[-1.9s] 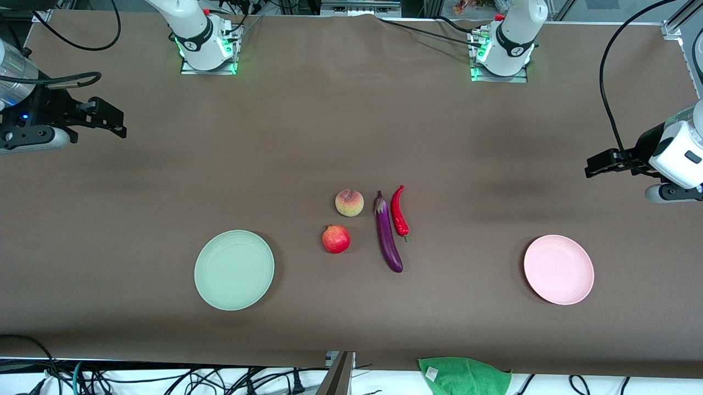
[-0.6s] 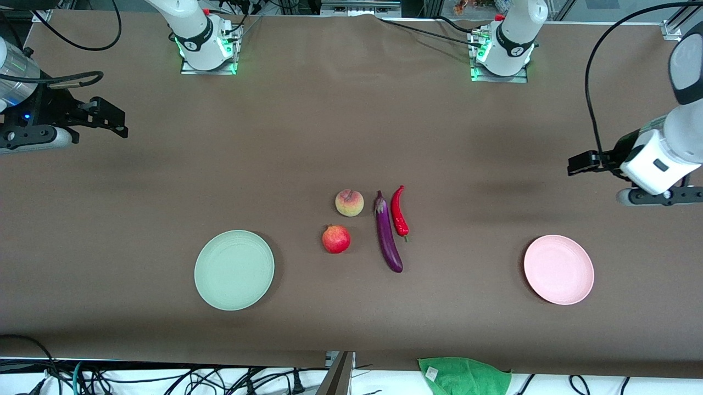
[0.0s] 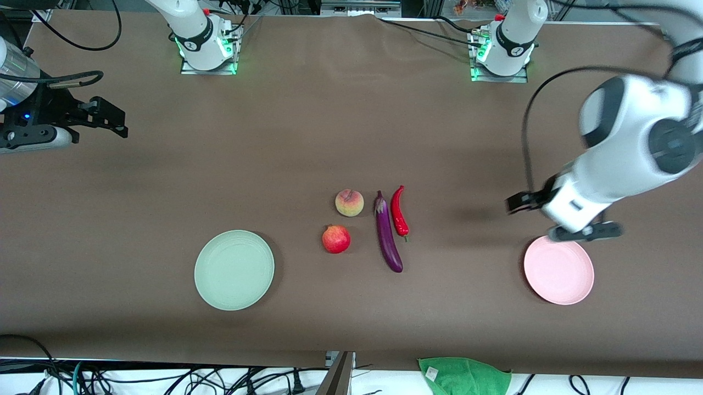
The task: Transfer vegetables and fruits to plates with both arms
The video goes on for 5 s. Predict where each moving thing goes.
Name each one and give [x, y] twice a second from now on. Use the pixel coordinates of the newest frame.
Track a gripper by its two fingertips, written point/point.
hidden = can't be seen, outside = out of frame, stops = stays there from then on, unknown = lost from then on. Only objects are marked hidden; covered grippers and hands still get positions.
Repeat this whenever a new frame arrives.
red chili pepper: [399, 213] [399, 213] [399, 213] [399, 213] [399, 213] [402, 212] hidden hidden [537, 263] [541, 267] [545, 271]
robot's left gripper: [513, 208]/[551, 206] [451, 239]/[482, 232] [411, 234]/[440, 227] [396, 222]/[424, 217] [389, 215]/[416, 211] [398, 213]/[407, 211] [416, 221]/[425, 220] [487, 244]/[496, 246] [542, 264]/[551, 267] [546, 270]/[555, 273] [550, 269]/[564, 273]
robot's right gripper: [80, 139]/[124, 134] [80, 138]/[124, 134] [80, 138]/[124, 134] [80, 138]/[124, 133] [80, 138]/[124, 133] [80, 138]/[124, 133] [80, 138]/[124, 133] [79, 140]/[124, 136] [117, 165]/[158, 159] [193, 196]/[228, 197] [269, 220]/[298, 228]

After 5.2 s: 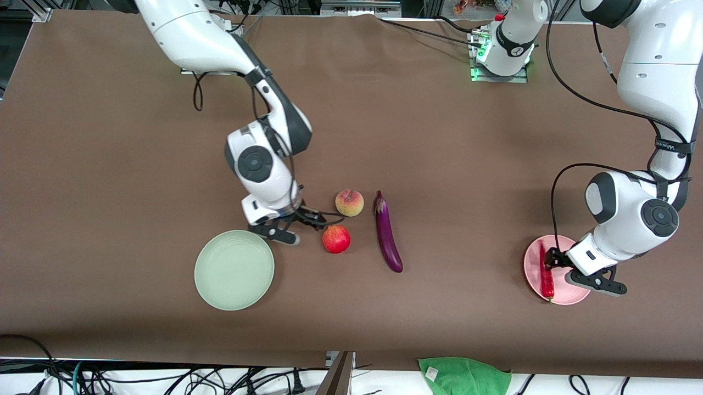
purple eggplant: [387, 233] [387, 233] [387, 233] [387, 233] [387, 233] [406, 242] [424, 251] [453, 259] [499, 264] [545, 269] [562, 268]
red pomegranate: [336, 239] [336, 239] [336, 239] [333, 244] [328, 249] [293, 255] [258, 260] [238, 262] [245, 259] [252, 256] [253, 252]
robot's left gripper: [547, 269]/[569, 274] [524, 271]/[555, 278] [466, 264]/[496, 265] [411, 245]/[439, 243] [379, 238]/[406, 234] [375, 234]/[399, 231] [389, 242]/[401, 241] [457, 265]/[469, 265] [533, 275]/[546, 279] [557, 271]/[569, 275] [556, 264]/[568, 268]
robot's right gripper: [288, 219]/[316, 227] [313, 224]/[341, 233] [325, 229]/[352, 237] [325, 234]/[348, 240] [318, 240]/[341, 247] [278, 240]/[305, 243] [226, 260]/[253, 256] [216, 261]/[247, 254] [258, 243]/[289, 242] [329, 207]/[358, 214] [329, 205]/[356, 213]

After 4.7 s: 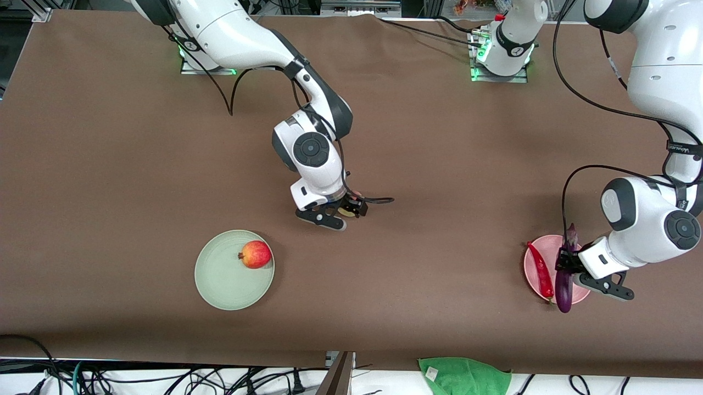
yellow-pink peach: [349, 202] [350, 203] [330, 209] [274, 223] [219, 236] [208, 259] [214, 285] [215, 277] [217, 271] [217, 280] [215, 280]
robot's left gripper: [557, 268]/[568, 272] [554, 264]/[571, 270] [544, 258]/[574, 267] [556, 229]/[590, 232] [595, 193]/[637, 196] [590, 148]/[634, 150] [591, 149]/[634, 148] [591, 151]/[634, 150] stops
robot's right gripper: [329, 206]/[357, 214] [333, 201]/[359, 210] [336, 203]/[360, 211] [293, 213]/[319, 218] [212, 232]/[242, 227] [186, 262]/[214, 251] [185, 262]/[216, 249] [176, 230]/[211, 225] [150, 186]/[189, 181] [139, 171]/[178, 168] [138, 171]/[177, 168]

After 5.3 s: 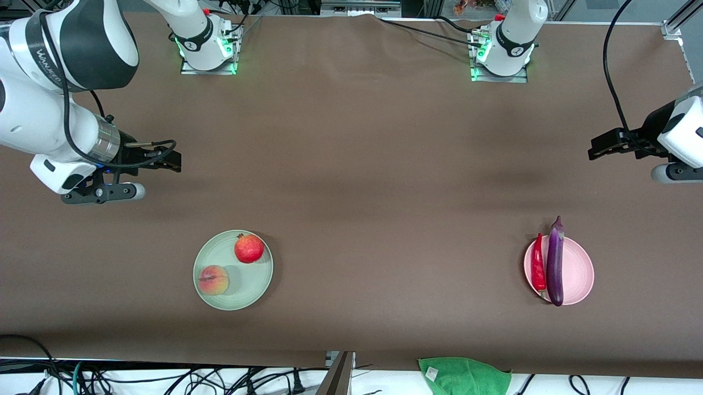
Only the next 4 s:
robot's right gripper: [138, 171]/[177, 168] [137, 171]/[177, 168] [137, 171]/[177, 168] [135, 171]/[175, 168] [135, 173]/[175, 170] [141, 175]/[179, 172] [141, 176]/[180, 173] [133, 172]/[173, 169] [90, 138]/[132, 138]

